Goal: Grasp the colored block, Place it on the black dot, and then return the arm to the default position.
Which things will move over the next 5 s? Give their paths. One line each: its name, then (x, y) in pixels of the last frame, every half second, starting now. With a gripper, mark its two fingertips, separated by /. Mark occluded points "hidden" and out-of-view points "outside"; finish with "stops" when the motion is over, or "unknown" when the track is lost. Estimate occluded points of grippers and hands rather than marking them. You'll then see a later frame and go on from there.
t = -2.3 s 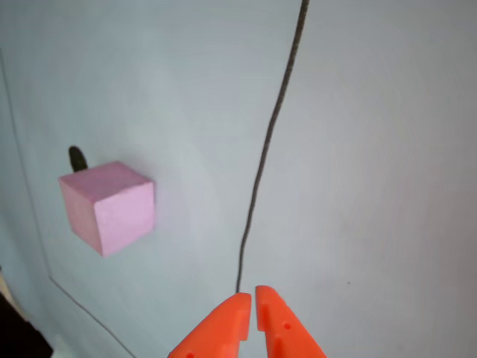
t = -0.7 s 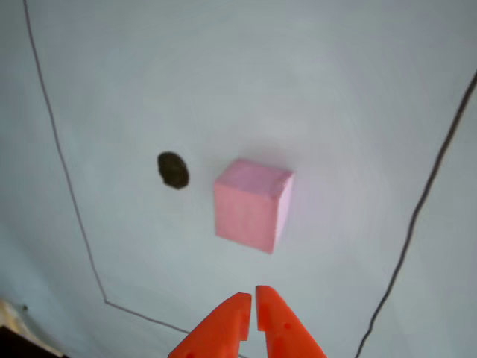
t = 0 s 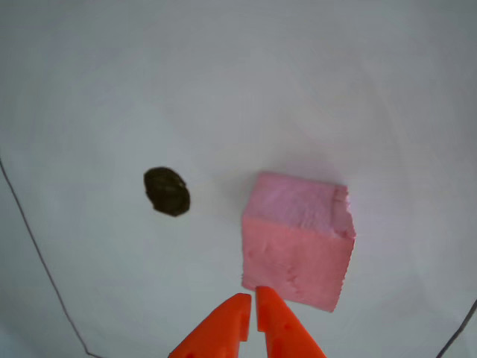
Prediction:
pink cube block: (297, 239) (256, 234) (209, 225) (181, 235) (169, 271) (173, 303) (208, 304) (220, 303) stops
orange robot gripper: (246, 294)/(262, 286) (149, 295)/(262, 286) (67, 297)/(262, 286) (50, 301)/(262, 287) (43, 303)/(262, 287) (88, 295)/(263, 287) (151, 289)/(264, 287) (170, 291)/(265, 287) stops

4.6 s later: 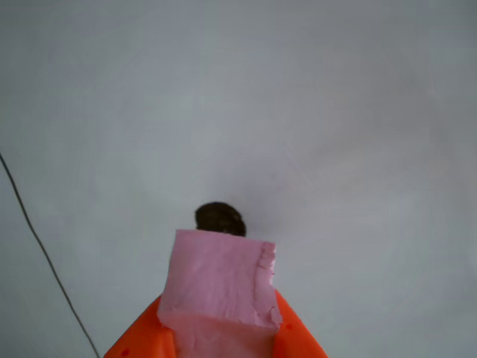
pink cube block: (220, 303) (220, 303) (220, 303) (220, 303) (220, 303) (217, 303) (186, 306) (210, 203) (218, 176) (141, 126) (116, 118)
orange robot gripper: (170, 291)/(265, 287) (170, 291)/(265, 287) (170, 291)/(265, 287) (170, 291)/(265, 287) (170, 291)/(265, 287) (165, 291)/(264, 287) (99, 291)/(262, 287) (92, 292)/(262, 287) (215, 293)/(262, 286) (246, 293)/(262, 286) (246, 293)/(262, 286)

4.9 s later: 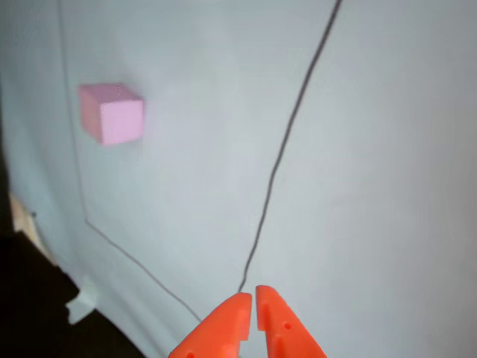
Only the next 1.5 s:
pink cube block: (112, 113) (133, 135) (116, 124) (101, 116)

